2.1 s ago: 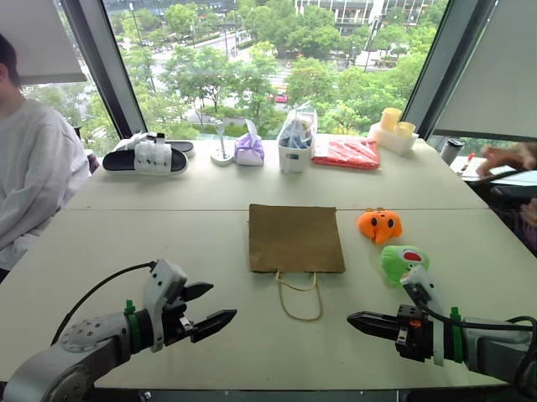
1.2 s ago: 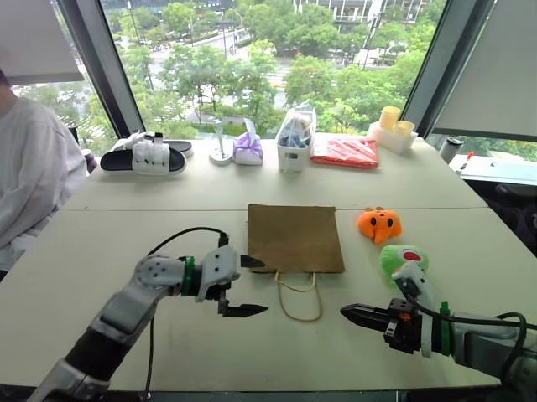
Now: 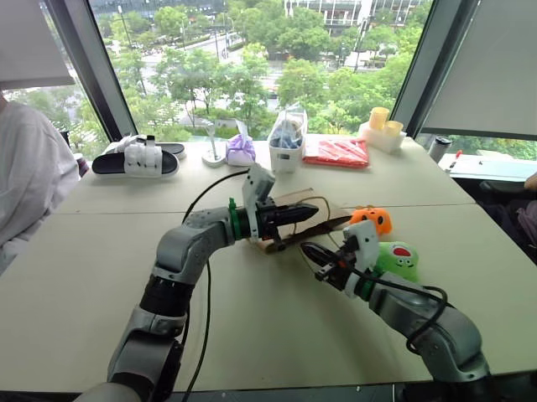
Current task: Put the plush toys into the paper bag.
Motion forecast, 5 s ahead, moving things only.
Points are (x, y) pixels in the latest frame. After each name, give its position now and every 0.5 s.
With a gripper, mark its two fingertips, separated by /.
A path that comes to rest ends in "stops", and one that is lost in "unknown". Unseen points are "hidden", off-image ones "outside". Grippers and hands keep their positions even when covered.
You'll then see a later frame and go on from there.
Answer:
brown paper bag: (297, 221) (295, 235) (289, 240) (286, 236) (284, 239) stops
green plush toy: (395, 262) (395, 262) (390, 259) (390, 259) (390, 259) (390, 259) (384, 257) (355, 248) (326, 239) (310, 246) hidden
left gripper: (318, 208)/(318, 210) (315, 206)/(315, 209) (333, 184)/(334, 187) (344, 190)/(344, 193) (328, 196)/(328, 199) (323, 206)/(323, 209) (326, 205)/(326, 207) (326, 199)/(326, 201) (327, 193)/(327, 195) (326, 187)/(326, 190) (317, 181)/(318, 184)
right gripper: (300, 246)/(302, 244) (306, 246)/(309, 244) (290, 247)/(294, 244) (288, 248)/(292, 244) (298, 251)/(302, 247) (335, 249)/(346, 245) (370, 249)/(397, 242) (342, 240)/(362, 233) (314, 230)/(327, 224) (300, 242)/(313, 230) (343, 216)/(366, 210)

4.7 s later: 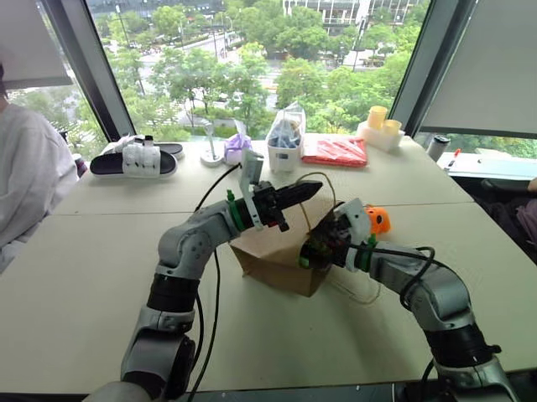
brown paper bag: (287, 243) (284, 238) (286, 240) (287, 240) (286, 238) (287, 237) (294, 233) (293, 234) (296, 232) (306, 232) (340, 254)
orange plush toy: (368, 221) (365, 221) (366, 219) (385, 203) (348, 231) (321, 239) (317, 234) (315, 235) (317, 231) (323, 226) (345, 235)
left gripper: (321, 183)/(322, 185) (315, 180)/(315, 183) (310, 185)/(310, 188) (313, 179)/(313, 181) (319, 174)/(320, 177) (319, 167)/(319, 170) (309, 154)/(310, 157) (319, 160)/(320, 162) (319, 161)/(320, 164) (312, 159)/(313, 162) (300, 177)/(301, 179)
right gripper: (299, 250)/(312, 235) (372, 194)/(402, 193) (356, 214)/(372, 208) (382, 196)/(393, 192) (345, 223)/(355, 216) (309, 230)/(318, 221) (328, 224)/(356, 209) (380, 261)/(382, 259) (382, 242)/(384, 240) (387, 208)/(389, 206) (368, 189)/(370, 187)

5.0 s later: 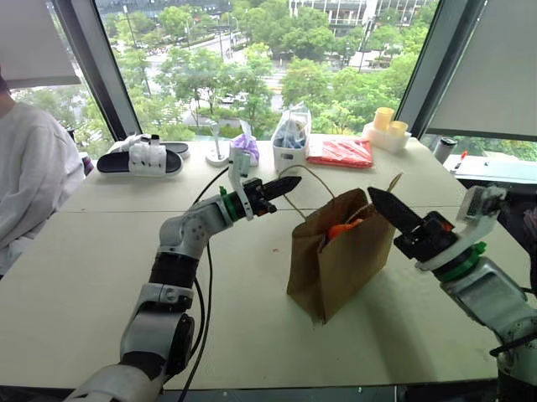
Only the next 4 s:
brown paper bag: (340, 254) (342, 257) (347, 257) (352, 259) (369, 269) (379, 272) (362, 254) (348, 249) (350, 253)
orange plush toy: (345, 235) (348, 240) (352, 241) (355, 241) hidden hidden hidden hidden hidden
left gripper: (300, 177)/(301, 179) (295, 175)/(299, 178) (290, 222)/(301, 239) (297, 253)/(310, 276) (319, 264)/(326, 276) (335, 263)/(337, 266) (318, 230)/(320, 233) (294, 223)/(303, 235) (270, 214)/(286, 238)
right gripper: (368, 189)/(370, 187) (378, 229)/(381, 226) (358, 257)/(361, 254) (348, 272)/(350, 269) (349, 270)/(351, 267) (352, 270)/(354, 268) (359, 280)/(361, 278) (358, 287)/(360, 285) (362, 301)/(365, 299)

